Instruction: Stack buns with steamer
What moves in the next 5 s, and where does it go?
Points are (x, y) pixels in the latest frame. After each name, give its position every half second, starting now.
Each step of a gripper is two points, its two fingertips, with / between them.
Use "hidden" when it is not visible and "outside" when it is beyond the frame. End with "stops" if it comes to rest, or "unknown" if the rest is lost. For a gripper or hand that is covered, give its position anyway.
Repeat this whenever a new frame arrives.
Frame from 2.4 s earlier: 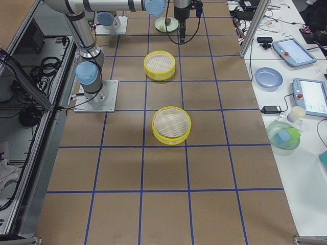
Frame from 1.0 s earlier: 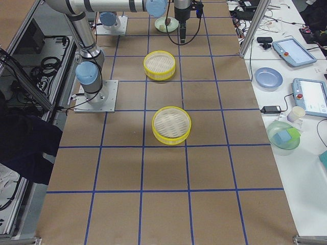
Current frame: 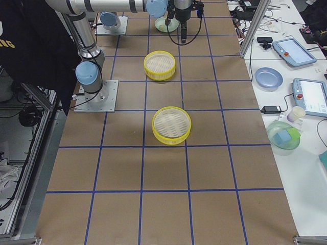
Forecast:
yellow steamer basket: (172, 126) (172, 126) (172, 126) (172, 126) (172, 126) (172, 126) (172, 126) (172, 126) (174, 124) (178, 118) (176, 107)
white bun: (162, 27) (162, 27) (162, 27) hidden hidden hidden hidden hidden (162, 54) (164, 59) (162, 58)
robot's left gripper: (162, 16)/(167, 22) (161, 20)/(165, 27) (159, 23)/(163, 28) (160, 25)/(161, 26) (168, 16)/(169, 16) (171, 20)/(171, 20) (167, 36)/(168, 36) (162, 48)/(162, 48) (158, 49)/(160, 51) (160, 41)/(168, 46) (172, 22)/(177, 28)
robot's right gripper: (183, 32)/(183, 43) (183, 33)/(184, 43) (185, 34)/(187, 45) (187, 34)/(188, 44) (188, 38)/(188, 49) (195, 57)/(196, 68) (198, 105)/(201, 118) (187, 126)/(191, 139) (185, 131)/(187, 139) (184, 135)/(184, 136) (180, 120)/(180, 121)

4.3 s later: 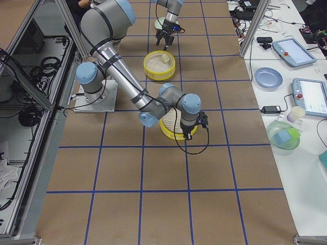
yellow steamer basket: (178, 121) (177, 111) (174, 95) (171, 77) (167, 60) (162, 57) (160, 58) stops
robot's left gripper: (158, 45)/(164, 49) (169, 29)/(175, 35) (175, 11)/(178, 17) (173, 6)/(174, 12) (168, 12)/(168, 18) (169, 16)/(168, 23) (168, 18)/(168, 24) (169, 21)/(169, 23) (173, 19)/(174, 20) (178, 15)/(178, 15) (179, 14)/(179, 14)
robot's right gripper: (185, 135)/(185, 137) (181, 128)/(182, 129) (180, 100)/(180, 102) (176, 71)/(176, 72) (168, 64)/(168, 65) (162, 65)/(162, 66) (161, 67)/(161, 68) (161, 66)/(161, 68) (160, 63)/(161, 70) (157, 65)/(157, 70) (161, 64)/(161, 65)

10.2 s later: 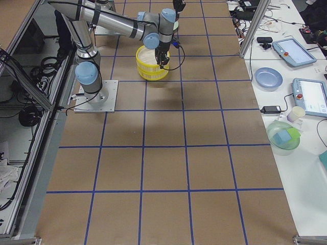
robot's left gripper: (177, 18)/(177, 18) (177, 18)/(177, 18) (172, 26)/(173, 26) (163, 35)/(163, 36) (155, 42)/(156, 43) (157, 34)/(163, 39) (173, 16)/(178, 20) outside/(182, 4) outside outside outside
robot's right gripper: (158, 64)/(161, 68) (161, 57)/(166, 65) (175, 39)/(179, 48) (184, 25)/(186, 35) (183, 23)/(184, 33) stops

